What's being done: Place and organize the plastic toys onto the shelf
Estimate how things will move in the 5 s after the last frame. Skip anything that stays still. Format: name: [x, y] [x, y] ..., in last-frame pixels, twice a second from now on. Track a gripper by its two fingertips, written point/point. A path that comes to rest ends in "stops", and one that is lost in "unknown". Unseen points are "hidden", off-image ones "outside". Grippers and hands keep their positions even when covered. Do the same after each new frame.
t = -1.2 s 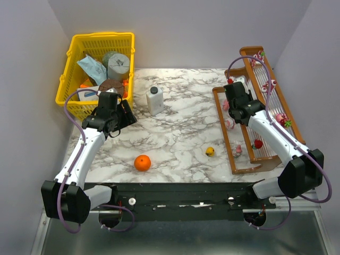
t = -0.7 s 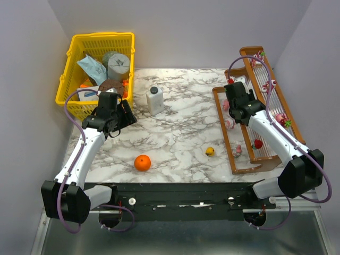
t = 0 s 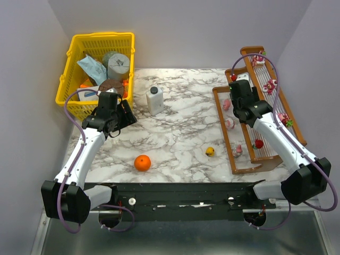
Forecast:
robot's right gripper: [245, 108]/[257, 105] [239, 109]/[252, 106] [215, 120]/[227, 113] [206, 154]/[213, 144] [209, 159]/[213, 149] [208, 156]/[212, 146] [209, 152]/[212, 145] [210, 143]/[210, 143] [209, 142]/[209, 142] [210, 133]/[210, 133] [231, 98]/[231, 98]

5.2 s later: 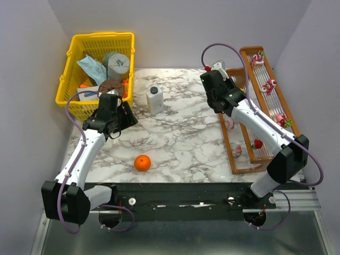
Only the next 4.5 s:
robot's left gripper: [125, 126]/[137, 121] [125, 126]/[137, 121] [125, 126]/[137, 121] [125, 125]/[138, 120] [124, 126]/[138, 120] [124, 126]/[138, 120] [124, 126]/[138, 120] [124, 125]/[138, 120] [125, 126]/[140, 119] [130, 122]/[145, 116]
robot's right gripper: [240, 90]/[240, 90] [242, 86]/[242, 86] [243, 84]/[243, 84] [243, 85]/[243, 85] [243, 86]/[244, 86] [242, 87]/[245, 86] [241, 87]/[246, 86] [238, 84]/[249, 82] [226, 90]/[239, 87] [222, 97]/[242, 91]

